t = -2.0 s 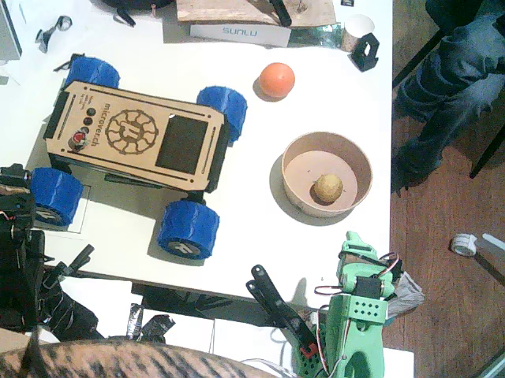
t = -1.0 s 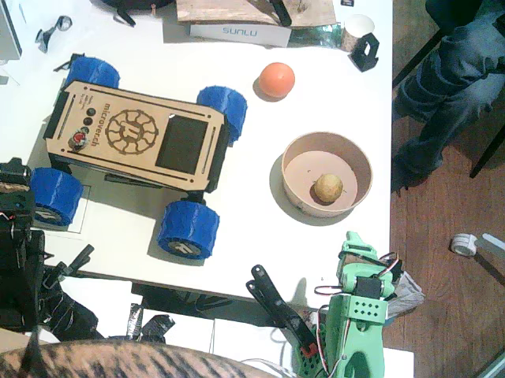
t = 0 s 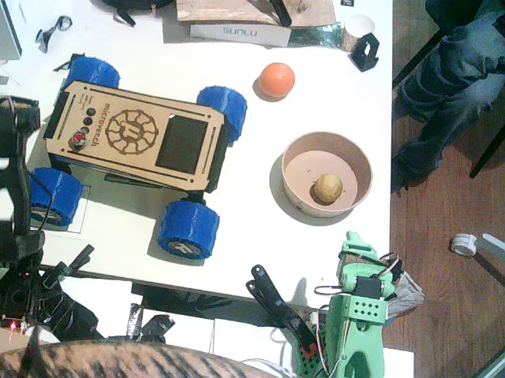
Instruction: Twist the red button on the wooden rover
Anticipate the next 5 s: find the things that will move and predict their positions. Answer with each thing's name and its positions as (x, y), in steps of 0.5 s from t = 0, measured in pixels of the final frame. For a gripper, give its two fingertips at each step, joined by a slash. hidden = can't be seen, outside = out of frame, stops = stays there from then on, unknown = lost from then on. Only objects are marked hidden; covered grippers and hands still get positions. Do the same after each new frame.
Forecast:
left gripper: (24, 130)/(33, 130) (36, 120)/(46, 121) (47, 110)/(58, 112) (52, 110)/(63, 112) (56, 110)/(67, 112) (61, 114)/(72, 115) (66, 123)/(78, 124) (72, 132)/(84, 132) (72, 133)/(84, 135) (72, 135)/(84, 136) (65, 133)/(82, 134)

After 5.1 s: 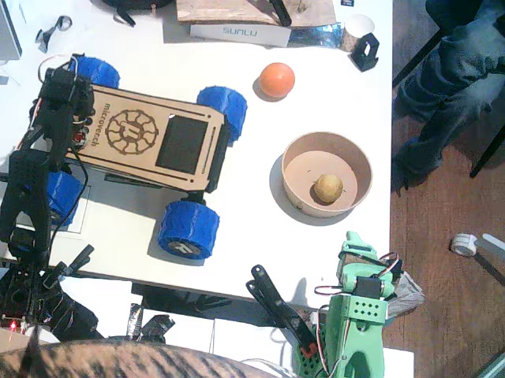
left gripper: (63, 132)/(81, 133) (65, 135)/(83, 136) (65, 135)/(84, 136) (65, 135)/(84, 136) (68, 136)/(85, 137) (72, 136)/(85, 139) (73, 136)/(85, 139) (74, 136)/(86, 141) stops

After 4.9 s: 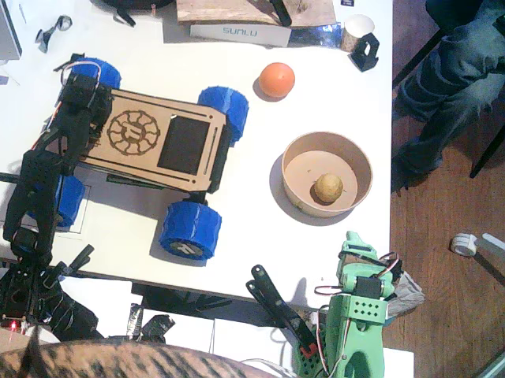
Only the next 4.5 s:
left gripper: (77, 135)/(87, 144) (80, 135)/(85, 146) (79, 135)/(86, 146) (83, 133)/(93, 146) (101, 127)/(115, 146) (94, 111)/(104, 133) (73, 112)/(83, 135) (33, 140)/(52, 152) (0, 165)/(12, 187) (0, 178)/(9, 185)

